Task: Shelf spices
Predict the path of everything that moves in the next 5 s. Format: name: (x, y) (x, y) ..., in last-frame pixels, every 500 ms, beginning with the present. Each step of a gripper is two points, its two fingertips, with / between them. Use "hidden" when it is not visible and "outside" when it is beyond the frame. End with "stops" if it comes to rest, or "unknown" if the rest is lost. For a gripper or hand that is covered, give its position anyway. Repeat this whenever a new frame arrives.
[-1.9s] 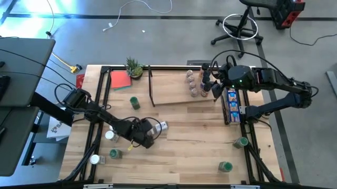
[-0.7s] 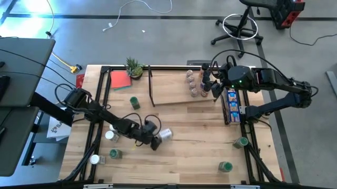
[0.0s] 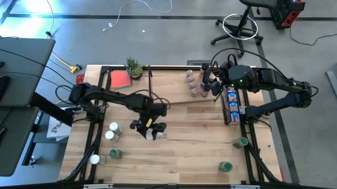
white-lidded spice jar: (155, 135) (156, 134) (160, 140) (160, 141) (162, 141) (164, 141) (166, 141) (169, 141) (171, 140) stops
robot's left gripper: (147, 138)/(154, 139) (149, 137)/(157, 138) (148, 139)/(156, 140) (152, 140)/(156, 146) (153, 142)/(153, 151) (154, 147)/(155, 155) (154, 151)/(155, 154) (161, 141)/(161, 141) (167, 142)/(167, 142) (159, 143)/(159, 143) (159, 142)/(159, 142)

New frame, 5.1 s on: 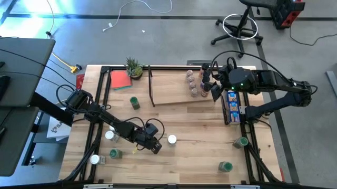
robot's left gripper: (159, 142)/(159, 142) (158, 144)/(158, 144) (157, 147)/(157, 147) (155, 144)/(155, 144) (155, 138)/(155, 138) (159, 138)/(159, 138) (161, 137)/(161, 137) (167, 134)/(167, 134) (168, 142)/(168, 142) (164, 149)/(164, 149) (165, 150)/(165, 150)
robot's right gripper: (205, 83)/(212, 77) (202, 86)/(209, 79) (204, 104)/(208, 94) (208, 115)/(209, 103) (212, 124)/(211, 112) (206, 126)/(209, 117) (192, 149)/(194, 139) (178, 149)/(183, 141) (177, 137)/(182, 129) (182, 136)/(186, 127) (182, 144)/(186, 134)

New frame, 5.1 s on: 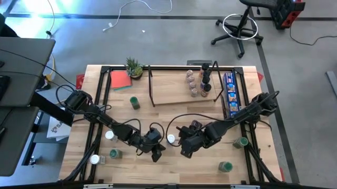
white-lidded spice jar: (171, 140) (170, 140) (170, 140) (171, 139) (170, 140) (170, 140) (173, 127) (173, 94) (168, 74) stops
robot's left gripper: (165, 149)/(165, 149) (173, 138)/(174, 140) (172, 135)/(170, 143) (174, 132)/(172, 141) (172, 132)/(170, 144) (173, 135)/(171, 146) (173, 132)/(173, 140) (175, 83)/(177, 89) (168, 70)/(170, 75) (166, 71)/(168, 77) (164, 71)/(165, 77)
robot's right gripper: (182, 144)/(185, 135) (188, 150)/(192, 140) (194, 151)/(199, 142) (194, 148)/(199, 140) (194, 148)/(200, 140) (194, 148)/(200, 140) (196, 148)/(202, 140) (207, 122)/(214, 115) (208, 122)/(216, 117) (205, 116)/(213, 112) (204, 116)/(212, 112)

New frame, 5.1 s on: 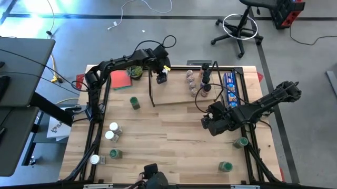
robot's left gripper: (163, 70)/(165, 77) (162, 69)/(164, 77) (157, 62)/(161, 71) (143, 73)/(151, 78) (146, 77)/(154, 80) (147, 79)/(152, 80) (148, 76)/(150, 76) (148, 73)/(150, 74) (146, 73)/(152, 74) (140, 64)/(148, 67) (136, 74)/(144, 79)

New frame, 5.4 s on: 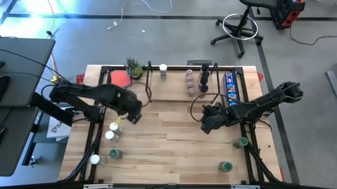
white-lidded spice jar: (116, 129) (116, 129) (119, 128) (126, 126) (151, 121) (170, 94) (165, 84) (163, 81) stops
robot's left gripper: (126, 107)/(134, 114) (110, 121)/(117, 129) (111, 124)/(117, 132) (114, 127)/(119, 132) (142, 118)/(147, 123) (163, 92)/(166, 98) (160, 80)/(161, 86) (158, 77)/(159, 83) (159, 76)/(160, 83) (162, 76)/(162, 83) (162, 72)/(163, 80)
robot's right gripper: (201, 121)/(205, 113) (202, 120)/(206, 112) (204, 123)/(208, 115) (204, 123)/(208, 115) (202, 124)/(206, 115) (202, 126)/(206, 119) (204, 126)/(209, 119) stops

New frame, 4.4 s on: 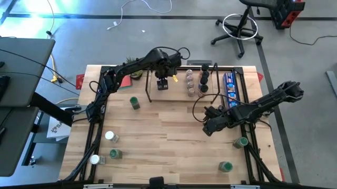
robot's left gripper: (161, 76)/(162, 83) (162, 73)/(163, 80) (161, 71)/(162, 79) (161, 70)/(163, 78) (162, 79)/(166, 88) (147, 114)/(151, 122) (130, 120)/(133, 129) (119, 122)/(119, 131) (108, 131)/(104, 142) (107, 128)/(104, 139) (112, 128)/(108, 139)

